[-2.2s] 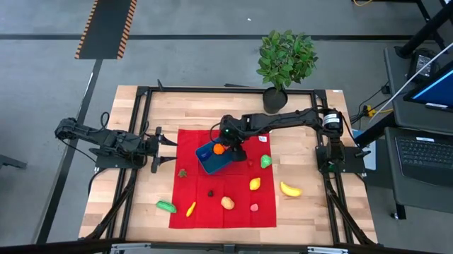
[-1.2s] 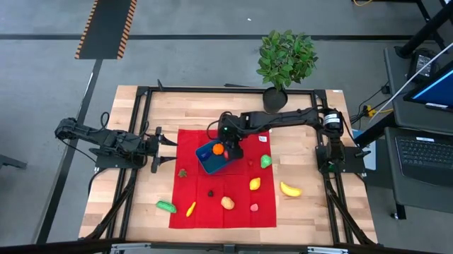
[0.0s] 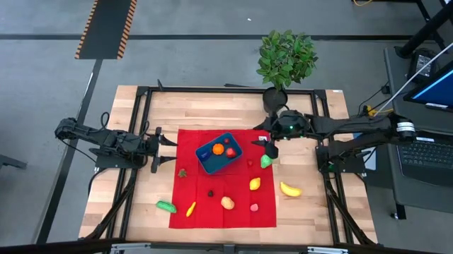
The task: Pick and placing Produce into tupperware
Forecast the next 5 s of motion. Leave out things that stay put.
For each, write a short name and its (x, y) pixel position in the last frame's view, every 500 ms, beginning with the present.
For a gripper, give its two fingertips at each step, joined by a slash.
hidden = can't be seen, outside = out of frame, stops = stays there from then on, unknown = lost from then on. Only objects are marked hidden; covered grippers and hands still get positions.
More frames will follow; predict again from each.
robot's right gripper: (252, 143)/(254, 130) (253, 143)/(254, 130) (261, 157)/(260, 143) (266, 163)/(262, 150) (266, 166)/(259, 154) (267, 166)/(261, 154) stops

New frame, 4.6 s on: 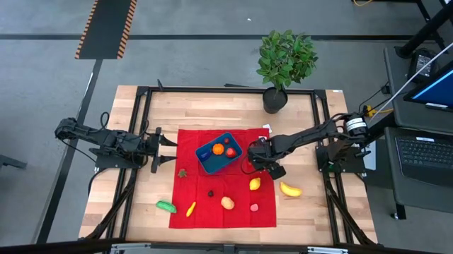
green toy cabbage: hidden hidden hidden hidden (264, 155) (264, 149) (265, 142) (266, 136) (267, 135) (268, 134) (270, 130)
robot's right gripper: (268, 167)/(262, 157) (268, 166)/(263, 158) (268, 166)/(264, 157) (268, 164)/(265, 155) (269, 160)/(269, 150) (266, 157)/(266, 147) (263, 145)/(264, 134) (261, 141)/(263, 131) (262, 139)/(264, 129) (263, 137)/(265, 127) (263, 133)/(266, 123)

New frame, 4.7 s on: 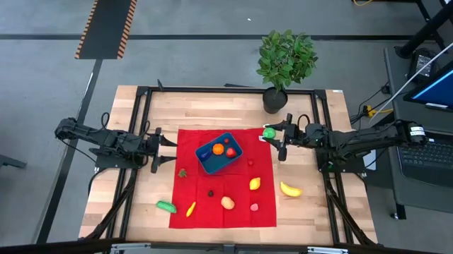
green toy cabbage: (269, 133) (270, 128) (268, 135) (255, 134) (242, 134) (232, 137) (224, 141) (221, 151) (220, 153) (219, 155) (217, 159)
robot's right gripper: (263, 137)/(265, 127) (264, 131)/(267, 121) (263, 140)/(264, 129) (259, 139)/(260, 129) (238, 140)/(238, 129) (224, 144)/(222, 133) (223, 150)/(220, 140) (221, 159)/(218, 149) (220, 161)/(217, 151) stops

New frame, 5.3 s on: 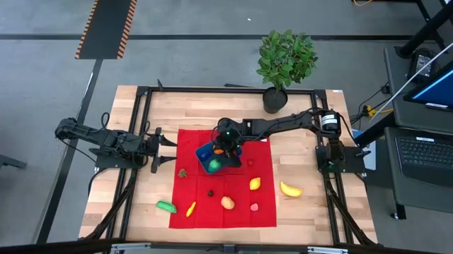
robot's left gripper: (178, 146)/(178, 158) (178, 147)/(178, 158) (178, 146)/(178, 158) (179, 146)/(178, 157) (179, 144)/(178, 156) (179, 146)/(178, 158) (185, 149)/(183, 161) (184, 158)/(181, 169) (184, 166)/(179, 177) stops
robot's right gripper: (218, 161)/(215, 150) (222, 155)/(220, 145) (233, 148)/(231, 136) (262, 150)/(259, 137) (260, 145)/(259, 133) (260, 146)/(259, 135) (260, 147)/(259, 136) (261, 153)/(259, 142) stops

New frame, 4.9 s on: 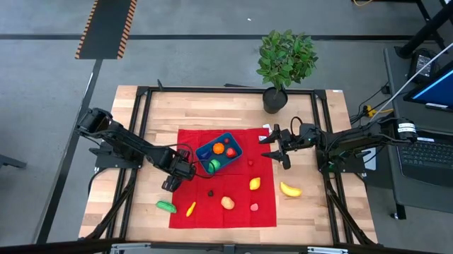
strawberry with green leaves: hidden hidden hidden hidden (194, 159) (198, 155) (199, 150) (200, 144) (204, 144) (210, 147) (210, 150)
robot's left gripper: (184, 169)/(180, 179) (183, 171)/(181, 176) (183, 170)/(181, 176) (186, 166)/(185, 171) (196, 156)/(195, 161) (200, 153)/(199, 159) (201, 147)/(201, 152) (201, 142)/(201, 147) (205, 143)/(206, 148) (211, 143)/(211, 148) (210, 151)/(210, 155)

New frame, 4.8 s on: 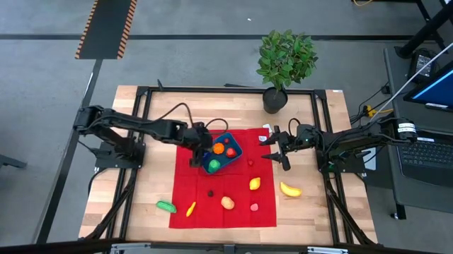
robot's left gripper: (208, 147)/(208, 151) (209, 153)/(208, 158) (210, 151)/(209, 159) (214, 150)/(212, 158) (211, 145)/(210, 153) (199, 142)/(200, 150) stops
robot's right gripper: (261, 157)/(259, 146) (262, 157)/(259, 146) (262, 157)/(260, 146) (261, 156)/(259, 145) (260, 158)/(257, 147) (270, 153)/(271, 143) (283, 163)/(287, 153) (287, 182)/(291, 174) (289, 195)/(291, 189) (289, 199)/(291, 192) (289, 199)/(291, 191)

